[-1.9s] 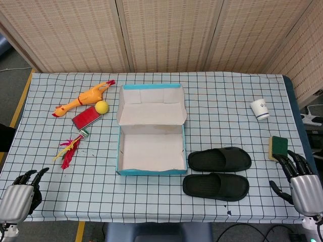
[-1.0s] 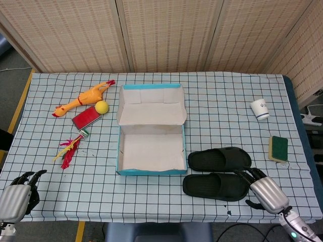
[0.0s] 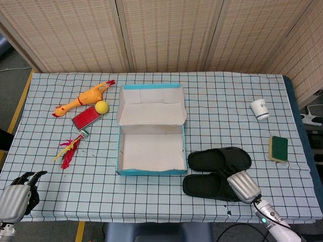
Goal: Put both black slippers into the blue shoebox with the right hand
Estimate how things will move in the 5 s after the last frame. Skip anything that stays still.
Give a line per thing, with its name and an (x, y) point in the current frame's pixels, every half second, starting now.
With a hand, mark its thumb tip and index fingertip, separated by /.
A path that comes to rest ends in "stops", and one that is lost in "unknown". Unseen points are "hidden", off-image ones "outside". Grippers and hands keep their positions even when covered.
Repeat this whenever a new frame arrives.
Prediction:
black slipper: (216, 187) (215, 186) (216, 184) (212, 179) (177, 166) (157, 158) (156, 151) (158, 149) (156, 157) (159, 161) (166, 162)
black slipper: (220, 159) (220, 160) (222, 160) (222, 160) (222, 160) (222, 160) (222, 160) (222, 160) (222, 160) (224, 160) (231, 160)
blue shoebox: (151, 131) (151, 131) (151, 129) (151, 129) (151, 129) (151, 129) (152, 129) (153, 129) (153, 131) (155, 133) (159, 135)
right robot hand: (226, 190)/(217, 171) (225, 187)/(218, 172) (229, 186)/(222, 170) (225, 180)/(217, 164) (189, 166)/(181, 150) (166, 158)/(158, 142) (165, 152)/(157, 137) (166, 151)/(158, 136) (166, 158)/(156, 142) (170, 160)/(161, 146) (175, 161)/(166, 147)

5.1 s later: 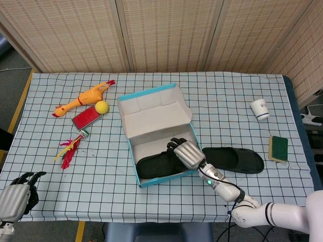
black slipper: (168, 163) (168, 163) (168, 163) (168, 163) (168, 163) (168, 163) (168, 163) (168, 163) (166, 163) (163, 165) (162, 165)
black slipper: (233, 160) (233, 160) (233, 160) (233, 160) (234, 160) (234, 160) (234, 160) (233, 159) (233, 157) (224, 152) (191, 144)
right robot hand: (176, 161)/(167, 147) (185, 160)/(170, 135) (226, 159)/(212, 131) (235, 162)/(224, 139) (240, 164)/(228, 141) (246, 169)/(234, 141) (247, 172)/(237, 143) (245, 166)/(236, 147) (245, 165)/(237, 146) (237, 165)/(230, 141) (206, 158)/(198, 135)

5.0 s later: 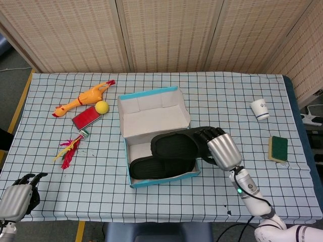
black slipper: (188, 144) (166, 135) (158, 139) (158, 141) (157, 142) stops
right robot hand: (203, 158)/(195, 134) (181, 148)/(173, 129) (171, 150)/(164, 132) (171, 152)/(163, 134) (170, 153)/(160, 131) (174, 156)/(161, 131) (184, 162)/(172, 133) (173, 163)/(167, 141) (148, 162)/(141, 147) (140, 156)/(131, 145) (144, 155)/(136, 142)

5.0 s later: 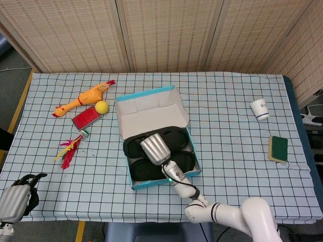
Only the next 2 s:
black slipper: (156, 143) (160, 141) (161, 141) stops
right robot hand: (143, 155)/(135, 142) (148, 158)/(143, 146) (149, 160)/(145, 150) (150, 156)/(144, 142) (151, 155)/(147, 134)

